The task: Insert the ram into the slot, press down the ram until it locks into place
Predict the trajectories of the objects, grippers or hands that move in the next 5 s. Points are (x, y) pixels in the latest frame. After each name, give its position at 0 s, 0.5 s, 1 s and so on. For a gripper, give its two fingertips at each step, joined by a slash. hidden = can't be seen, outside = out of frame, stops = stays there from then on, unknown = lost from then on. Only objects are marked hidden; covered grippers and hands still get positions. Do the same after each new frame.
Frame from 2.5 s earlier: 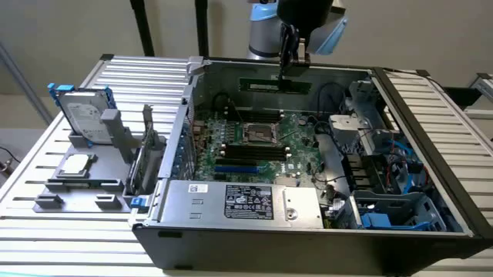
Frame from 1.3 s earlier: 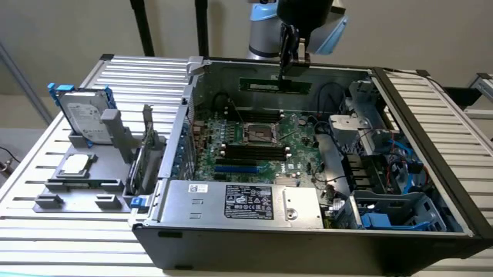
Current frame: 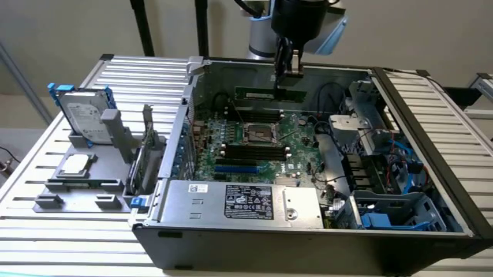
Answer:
green RAM stick: (270, 95) (268, 100) (265, 104) (263, 109) (261, 112) (260, 116) (260, 119) (260, 121) (260, 124) stops
gripper: (278, 95)/(278, 96) (275, 100)/(276, 101) (273, 105)/(273, 106) (271, 109)/(271, 110) (269, 112)/(269, 114) (268, 116)/(269, 117) (268, 119)/(268, 120) (268, 122)/(268, 123) (267, 125)/(267, 126) stops

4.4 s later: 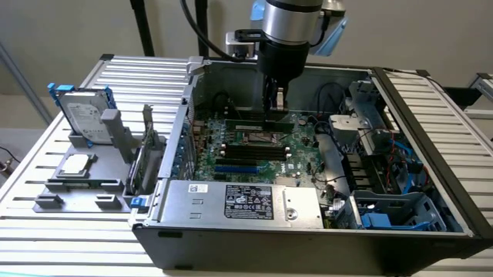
green RAM stick: (260, 126) (260, 127) (260, 127) (259, 128) (258, 130) (258, 133) (257, 135) (257, 138) (257, 141) stops
gripper: (267, 126)/(267, 127) (267, 127)/(267, 128) (267, 126)/(267, 128) (265, 127)/(265, 128) (265, 130)/(265, 131) (264, 132)/(265, 133) (264, 135)/(264, 136) (264, 137)/(264, 138) (264, 140)/(264, 141) stops

